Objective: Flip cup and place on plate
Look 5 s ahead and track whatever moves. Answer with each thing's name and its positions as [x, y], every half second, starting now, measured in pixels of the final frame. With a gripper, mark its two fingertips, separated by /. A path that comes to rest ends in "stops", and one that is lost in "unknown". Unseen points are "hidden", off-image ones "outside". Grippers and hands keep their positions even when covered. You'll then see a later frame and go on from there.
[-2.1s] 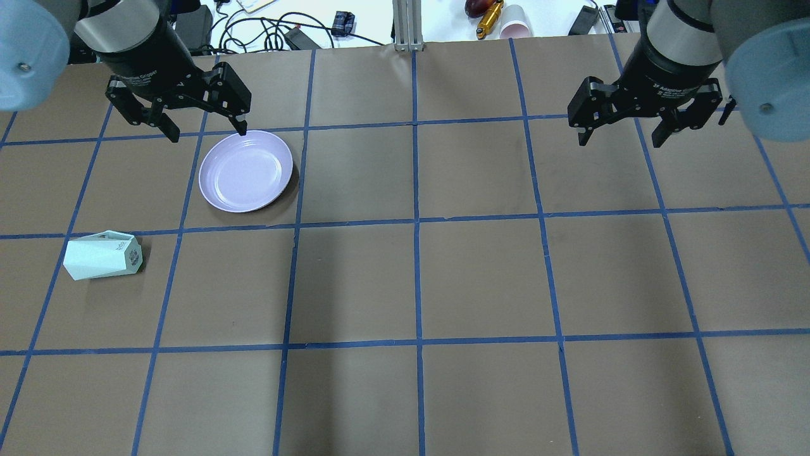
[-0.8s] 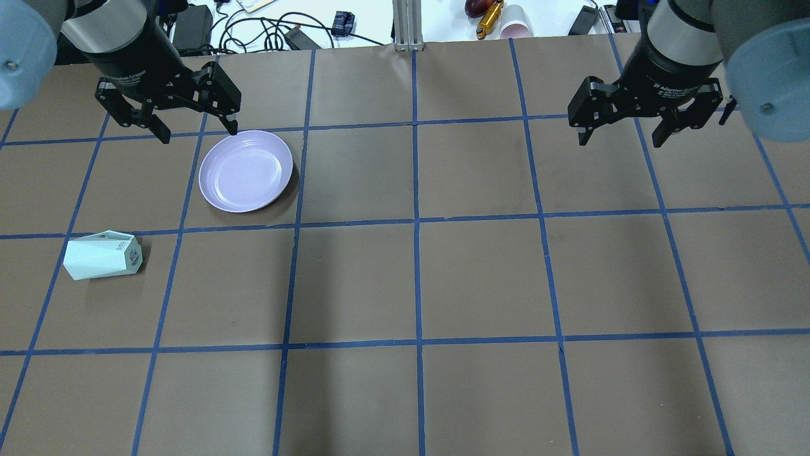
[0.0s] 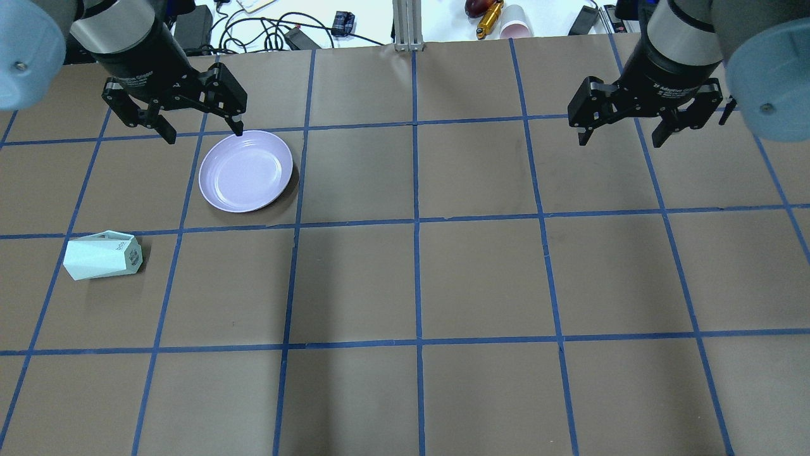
robot's left gripper: [179, 140]/[239, 131] [171, 137]/[232, 128] [127, 134]/[186, 126] [74, 142]/[131, 136] [27, 156]/[82, 149] outside/[32, 171] outside/[6, 187] outside outside/[1, 210] [17, 234]/[31, 221] [39, 244]/[46, 228]

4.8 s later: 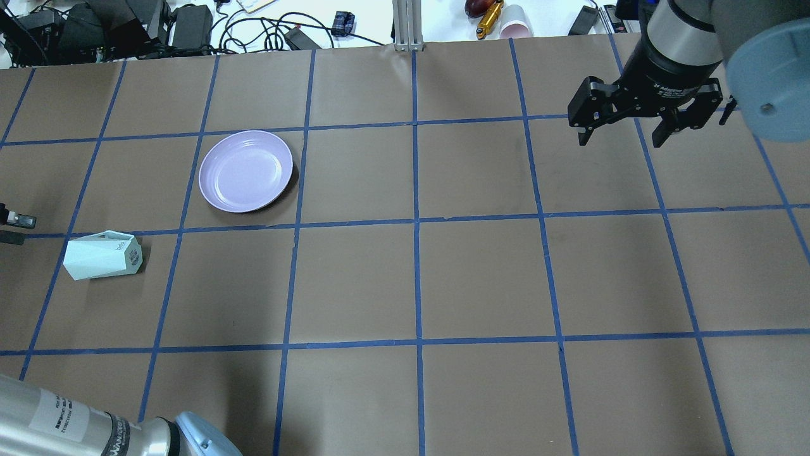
robot's left gripper: [34, 240]/[43, 225] [50, 250]/[53, 234] [65, 261]/[61, 245] [76, 264]/[68, 251] [88, 264]/[76, 250] [96, 262]/[82, 248] [104, 261]/[90, 248] [113, 257]/[98, 245] [114, 256]/[100, 245] [118, 254]/[109, 248] [115, 250]/[114, 249]

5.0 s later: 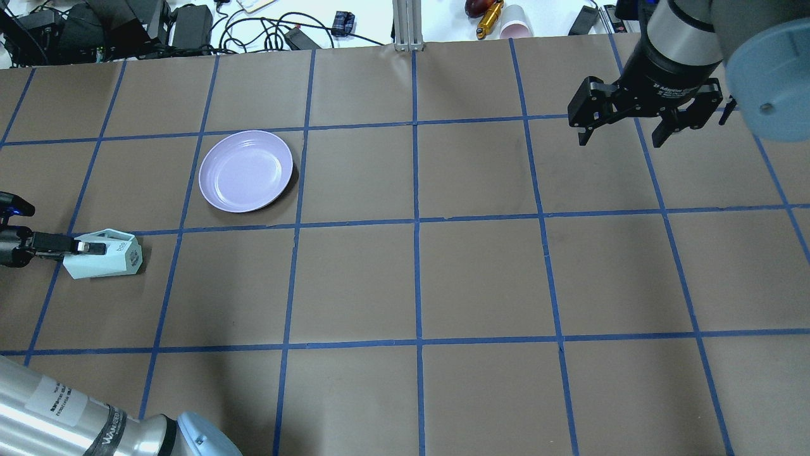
mint hexagonal cup: [103, 255] [99, 243] [99, 242] [99, 241] [94, 234] [99, 211] [120, 187] [147, 164] [178, 145] [207, 141] [216, 145]
robot's left gripper: [116, 250]/[114, 249] [113, 244]/[111, 242] [112, 243]/[111, 241] [112, 242]/[111, 241] [108, 235]/[106, 234] [115, 209]/[114, 207] [123, 185]/[123, 182] [159, 157]/[161, 154] [204, 136]/[207, 133] [234, 139]/[238, 137] [240, 141]/[244, 141]

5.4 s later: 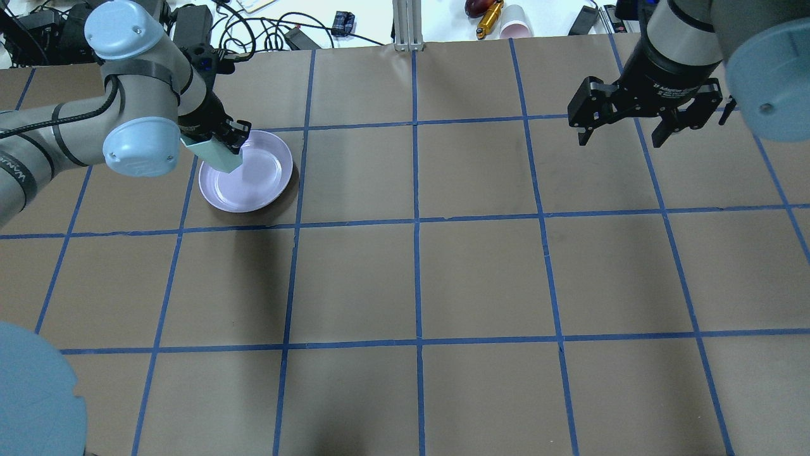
mint hexagonal cup: [215, 151] [223, 154] [232, 158] [238, 162] [240, 167] [241, 171] [241, 172] [239, 172] stops
robot's left gripper: [238, 150]/[242, 150] [243, 154]/[247, 155] [259, 159]/[263, 160] [261, 163]/[265, 164] [260, 171]/[264, 172] [261, 174]/[265, 175] [249, 172]/[275, 178] [235, 161]/[276, 171] [218, 137]/[263, 145] [197, 123]/[249, 128] [185, 115]/[243, 109]

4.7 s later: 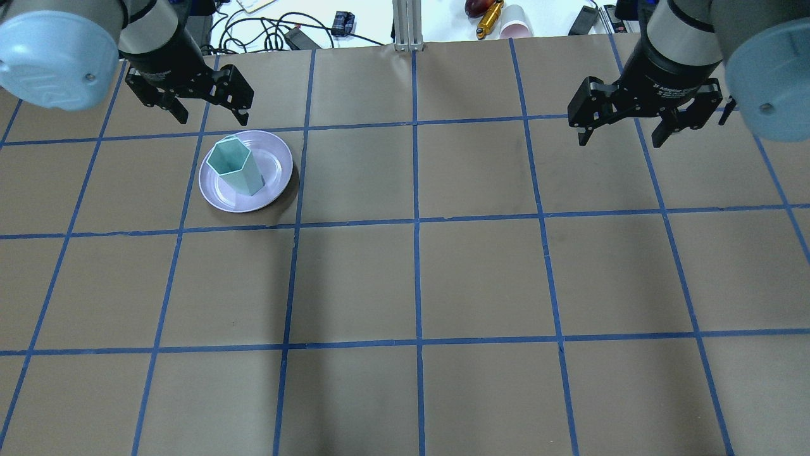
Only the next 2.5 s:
robot's left gripper: [191, 120]/[245, 122] [179, 118]/[238, 112] [191, 129]/[255, 130] [195, 142]/[258, 143] [191, 137]/[253, 135] [189, 136]/[251, 133]

